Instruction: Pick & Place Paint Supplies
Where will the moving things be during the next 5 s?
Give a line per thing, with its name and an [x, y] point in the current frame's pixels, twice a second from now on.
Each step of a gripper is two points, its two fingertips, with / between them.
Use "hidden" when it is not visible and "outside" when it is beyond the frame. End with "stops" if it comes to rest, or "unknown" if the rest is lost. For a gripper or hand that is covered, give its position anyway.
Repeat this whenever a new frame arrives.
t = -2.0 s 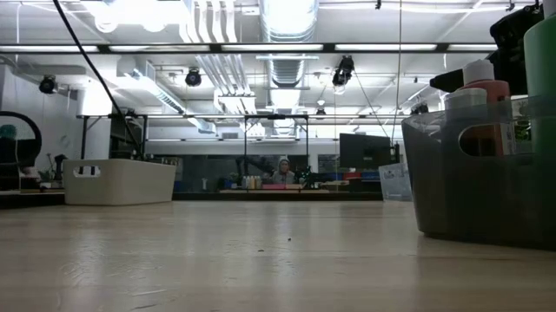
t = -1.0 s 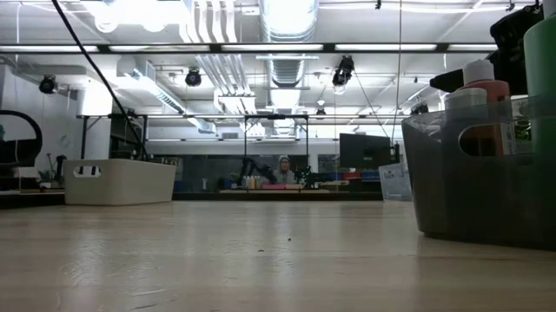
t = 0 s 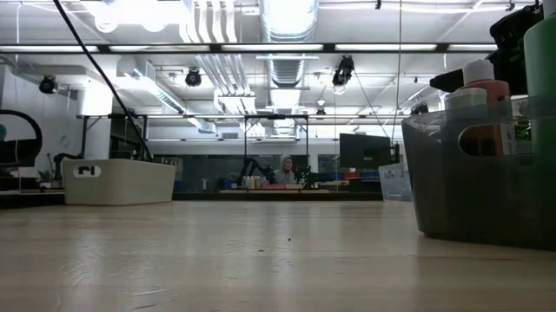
red-handled palette knife: hidden hidden hidden [35, 133] [95, 122] [128, 118] [132, 127] [125, 152] [116, 168] hidden hidden
robot's left gripper: outside outside outside outside [110, 125]/[113, 125] [142, 120]/[145, 120] [141, 133]/[143, 133] [133, 162]/[135, 163] [125, 177]/[127, 177] [123, 176]/[132, 178] [128, 156]/[137, 158]

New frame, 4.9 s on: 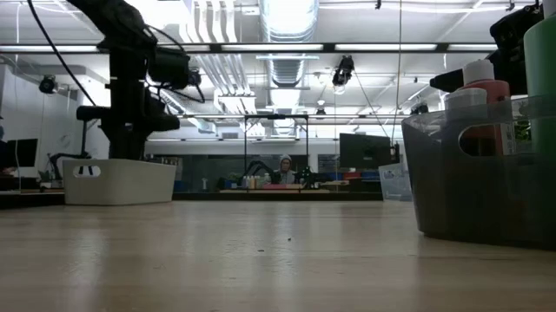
robot's left gripper: [125, 162]/[134, 164] [134, 135]/[144, 135] [113, 123]/[124, 121] [53, 136]/[66, 133] outside outside outside outside outside outside outside

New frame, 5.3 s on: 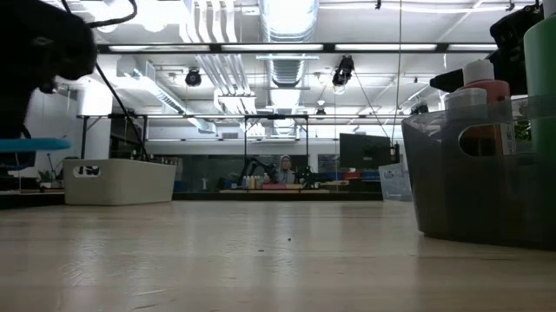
blue-handled paint tool: [21, 145] [95, 128] [122, 140] [130, 142] [128, 157] hidden hidden hidden hidden hidden hidden
robot's left gripper: [6, 153]/[8, 153] [84, 128]/[86, 127] [106, 137]/[108, 137] [129, 133]/[130, 133] [125, 152]/[126, 153] [123, 171]/[124, 172] [128, 171]/[132, 172] [130, 171]/[137, 173] [149, 130]/[156, 130] [199, 78]/[204, 74] [226, 50]/[227, 46]

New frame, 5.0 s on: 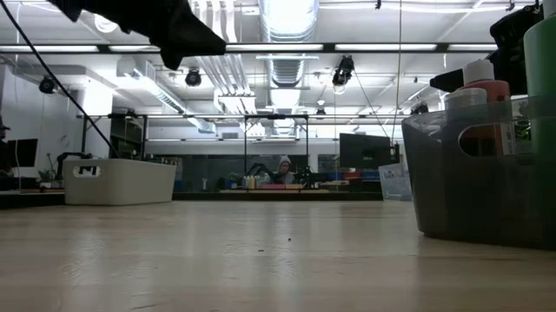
robot's left gripper: [226, 50]/[227, 46] [189, 48]/[187, 43] [152, 40]/[147, 35] [130, 40]/[124, 37] [142, 76]/[137, 74] stops

